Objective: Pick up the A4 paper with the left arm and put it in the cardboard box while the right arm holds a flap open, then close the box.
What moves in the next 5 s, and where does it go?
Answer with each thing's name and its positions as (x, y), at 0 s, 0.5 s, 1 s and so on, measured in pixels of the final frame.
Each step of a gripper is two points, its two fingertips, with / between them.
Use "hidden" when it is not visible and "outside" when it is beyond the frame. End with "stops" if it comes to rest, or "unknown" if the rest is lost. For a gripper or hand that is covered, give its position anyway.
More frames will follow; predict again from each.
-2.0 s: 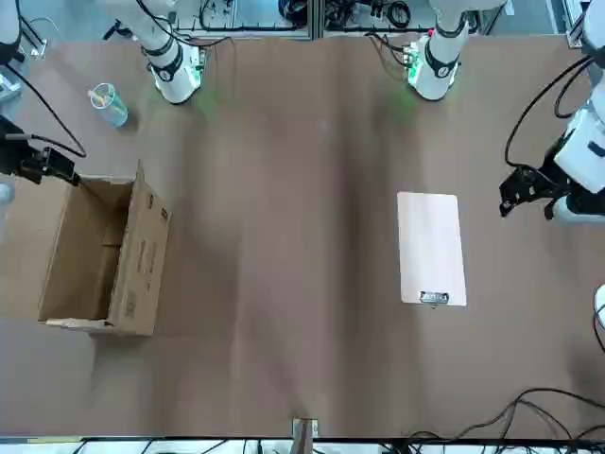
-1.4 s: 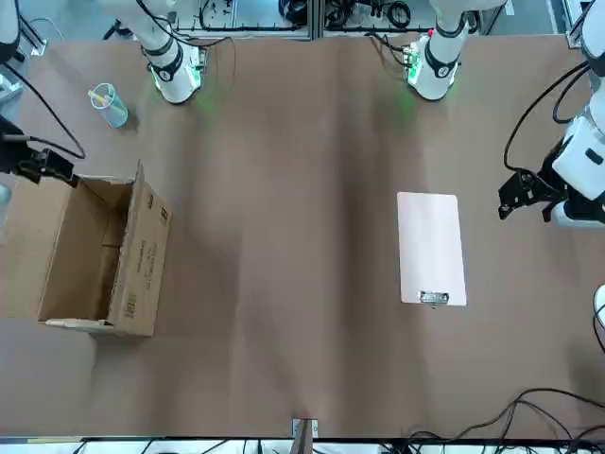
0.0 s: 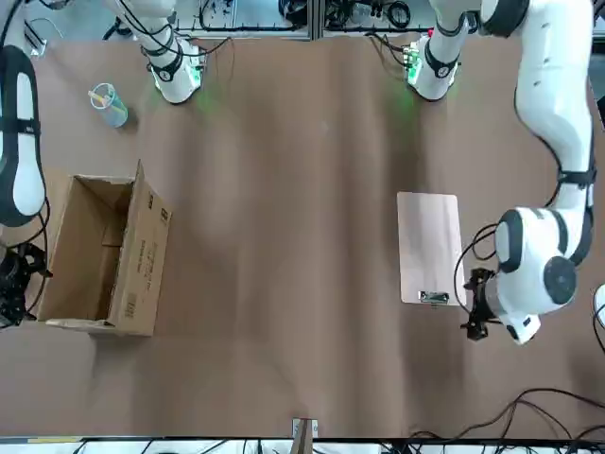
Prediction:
cardboard box: (96, 252) (96, 252) (96, 252) (97, 251) (99, 246) (108, 244) (144, 238) (181, 233) (219, 229) (257, 230) (280, 227)
white A4 paper with metal clip: (431, 249) (431, 249) (431, 249) (431, 249) (431, 249) (431, 251) (432, 253) (433, 254) (439, 257) (461, 254) (486, 248)
left gripper: (47, 274)/(33, 315) (49, 287)/(34, 327) (56, 295)/(42, 331) (58, 301)/(46, 328) (52, 305)/(47, 320) (61, 303)/(56, 318) (100, 292)/(95, 308) (138, 282)/(134, 298) (178, 274)/(174, 289) (210, 270)/(205, 285) (234, 270)/(228, 284)
right gripper: (466, 324)/(474, 338) (445, 328)/(452, 341) (436, 316)/(444, 331) (427, 300)/(437, 317) (425, 298)/(435, 311) (423, 299)/(434, 307) (423, 300)/(433, 307) (423, 301)/(433, 308) (429, 302)/(439, 310) (449, 298)/(461, 306) (469, 288)/(480, 296)

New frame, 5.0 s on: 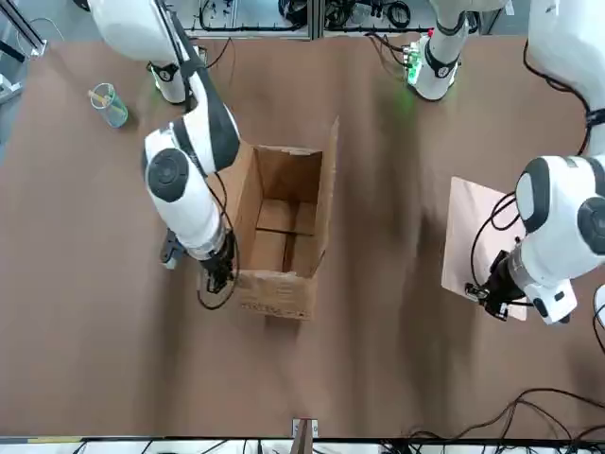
white A4 paper with metal clip: (486, 248) (504, 217) (503, 183) (470, 167) (437, 151) (409, 136) (385, 128) (357, 131) (324, 142) (306, 167) (297, 187)
left gripper: (234, 270)/(228, 284) (245, 276)/(236, 288) (247, 284)/(236, 296) (251, 288)/(241, 295) (252, 295)/(242, 299) (246, 288)/(235, 291) (205, 270)/(193, 272) (127, 251)/(115, 257) (76, 226)/(68, 235) (66, 211)/(62, 221) (67, 209)/(63, 219)
right gripper: (469, 288)/(480, 296) (481, 260)/(493, 270) (476, 226)/(488, 236) (448, 212)/(459, 221) (420, 201)/(432, 208) (395, 190)/(407, 196) (371, 178)/(385, 185) (345, 175)/(359, 183) (314, 182)/(328, 191) (297, 205)/(312, 215) (287, 224)/(302, 233)

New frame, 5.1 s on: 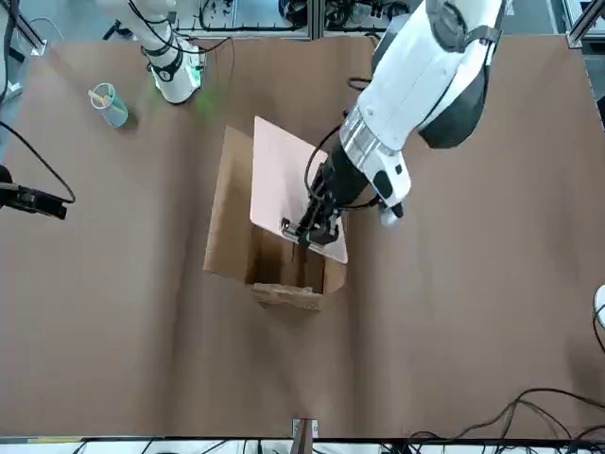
white A4 paper with metal clip: (295, 190) (292, 210) (293, 219) (292, 218) (292, 217) (291, 216) (291, 215) (292, 215) (294, 222) (295, 228) (296, 232)
left gripper: (67, 209)/(63, 219) (68, 209)/(64, 219) (69, 209)/(65, 219) (69, 209)/(65, 219) (69, 209)/(65, 219) (69, 209)/(65, 219) (69, 209)/(65, 219) (69, 209)/(65, 219) (69, 209)/(65, 219) (89, 205)/(85, 216) (121, 200)/(119, 211)
right gripper: (285, 227)/(301, 236) (283, 248)/(297, 256) (282, 255)/(296, 262) (281, 254)/(295, 261) (279, 252)/(294, 260) (279, 251)/(294, 258) (279, 249)/(294, 257) (279, 250)/(295, 257) (280, 259)/(297, 265) (303, 261)/(319, 268) (339, 255)/(354, 265)

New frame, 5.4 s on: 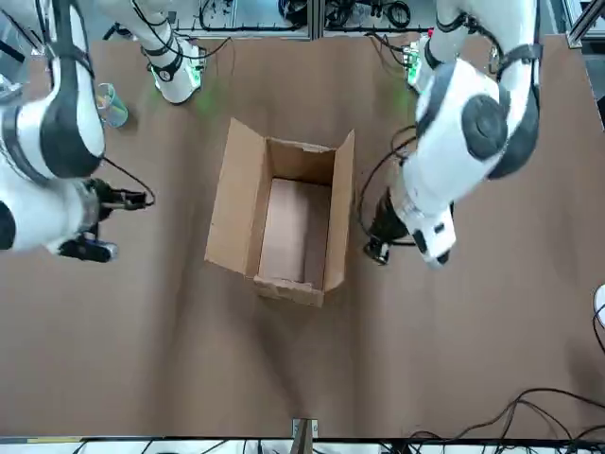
left gripper: (147, 195)/(146, 207) (168, 202)/(165, 214) (188, 209)/(185, 221) (214, 211)/(212, 225) (221, 207)/(219, 222) (245, 196)/(243, 211) (273, 200)/(271, 212) (281, 204)/(278, 215) (277, 205)/(274, 217) (270, 206)/(266, 218) (262, 206)/(258, 218)
right gripper: (368, 251)/(383, 263) (343, 251)/(356, 263) (319, 252)/(330, 264) (305, 261)/(314, 272) (303, 263)/(312, 274) (328, 264)/(338, 275) (413, 289)/(427, 300) (464, 279)/(472, 290) (482, 255)/(486, 266) (485, 229)/(488, 240) (488, 202)/(491, 215)

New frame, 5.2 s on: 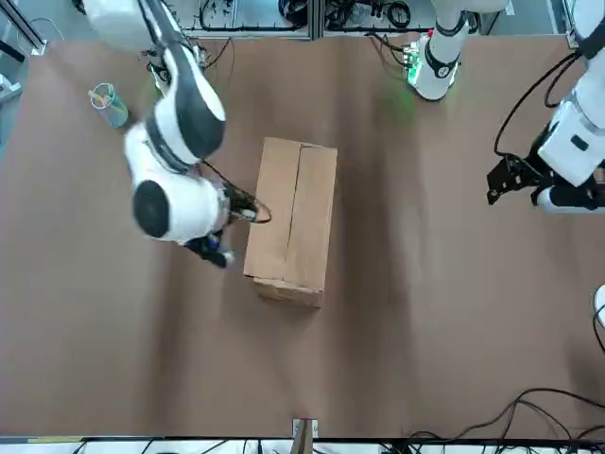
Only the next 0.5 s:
left gripper: (259, 206)/(254, 219) (168, 220)/(160, 231)

